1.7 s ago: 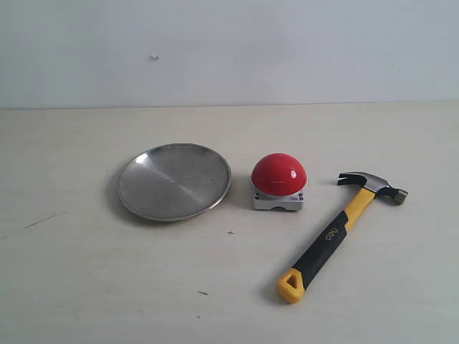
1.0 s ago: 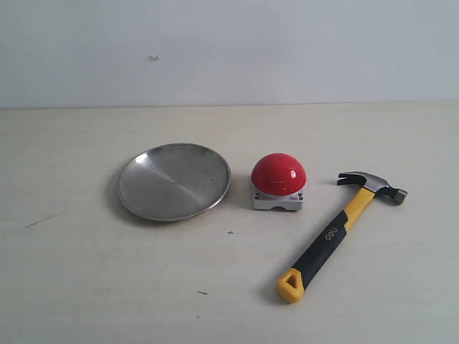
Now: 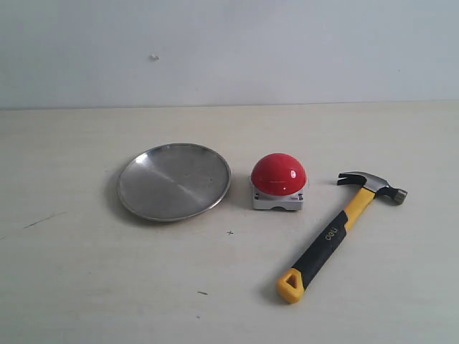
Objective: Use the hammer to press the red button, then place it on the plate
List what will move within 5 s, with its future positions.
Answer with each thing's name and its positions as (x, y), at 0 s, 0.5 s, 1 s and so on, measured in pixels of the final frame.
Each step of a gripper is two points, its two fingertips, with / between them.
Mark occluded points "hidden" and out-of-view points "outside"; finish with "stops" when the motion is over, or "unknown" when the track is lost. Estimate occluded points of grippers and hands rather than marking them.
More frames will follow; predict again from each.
robot's right gripper: outside outside outside outside outside outside outside outside outside (388, 162)/(388, 162) (342, 159)/(343, 160)

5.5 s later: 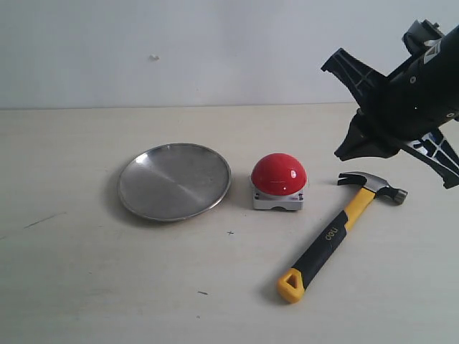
robot's right gripper: (340, 156)/(341, 157) (336, 106)/(337, 107) (330, 113)/(330, 113) (347, 184)/(349, 186) (353, 177)/(381, 193) (351, 188)/(385, 206) (350, 183)/(382, 203) (345, 196)/(377, 216) (344, 202)/(375, 221) (347, 202)/(379, 221) (347, 205)/(375, 222)

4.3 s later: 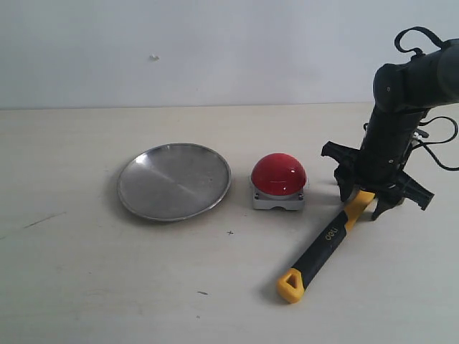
black and yellow claw hammer: (337, 231) (336, 231) (334, 231) (334, 231) (332, 228) (338, 226) (388, 250) (427, 249) (414, 236) (385, 232) (351, 231)
robot's right gripper: (346, 203)/(378, 221) (347, 204)/(378, 223) (349, 208)/(367, 218) (349, 207)/(367, 218) (347, 204)/(365, 215) (342, 200)/(359, 209) (383, 216)/(405, 218) (400, 214)/(421, 211) (377, 194)/(397, 196) (320, 155)/(333, 166) (309, 154)/(318, 166)

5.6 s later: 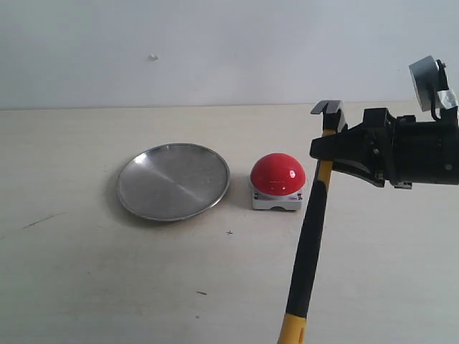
black and yellow claw hammer: (311, 229) (293, 203) (283, 186) (285, 183) (285, 182) (285, 182) (281, 179) (276, 178) (272, 171) (270, 160) (256, 116)
robot's left gripper: outside (59, 193)/(61, 195) (190, 220)/(212, 239) (261, 225)/(294, 244) (286, 238)/(321, 257) (282, 222)/(318, 238) (289, 233)/(310, 241) (290, 228)/(305, 234) (288, 220)/(303, 225) (287, 215)/(302, 221) (271, 171)/(286, 174)
robot's right gripper: (309, 148)/(317, 159) (273, 132)/(285, 142) (284, 116)/(297, 128) (287, 117)/(300, 128) (287, 117)/(300, 128) (286, 117)/(299, 128) (286, 117)/(299, 128) (288, 118)/(302, 133) (286, 146)/(316, 165) (322, 102)/(356, 116) outside

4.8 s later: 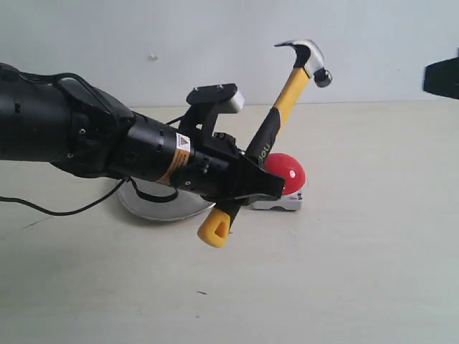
black and yellow claw hammer: (266, 142) (235, 80) (179, 50) (148, 112) (157, 162) (203, 182) (218, 156) (231, 100) (208, 98) (185, 96) (173, 114)
robot's left gripper: (274, 191)/(290, 195) (239, 129)/(253, 133) (162, 68)/(176, 81) (75, 133)/(88, 148) (150, 196)/(163, 206) (184, 217)/(196, 230) (199, 220)/(212, 231) (219, 140)/(233, 150) (210, 194)/(224, 201) (199, 140)/(213, 137) (179, 144)/(189, 134)
robot's right gripper: (421, 82)/(424, 83) outside stops

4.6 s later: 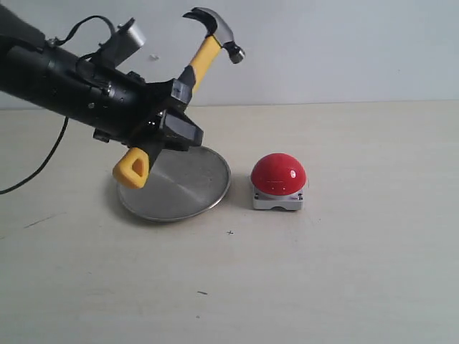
black and yellow claw hammer: (180, 96) (171, 119) (162, 141) (154, 161) (156, 164) (159, 169) (162, 168) (166, 177) (170, 178) (181, 176) (181, 179)
robot's left gripper: (194, 140)/(207, 135) (181, 154)/(191, 145) (175, 196)/(185, 187) (180, 189)/(190, 180) (180, 198)/(190, 189) (183, 194)/(193, 185) (185, 191)/(195, 182) (189, 207)/(199, 198) (193, 206)/(206, 193) (195, 208)/(209, 193) (185, 216)/(199, 201)

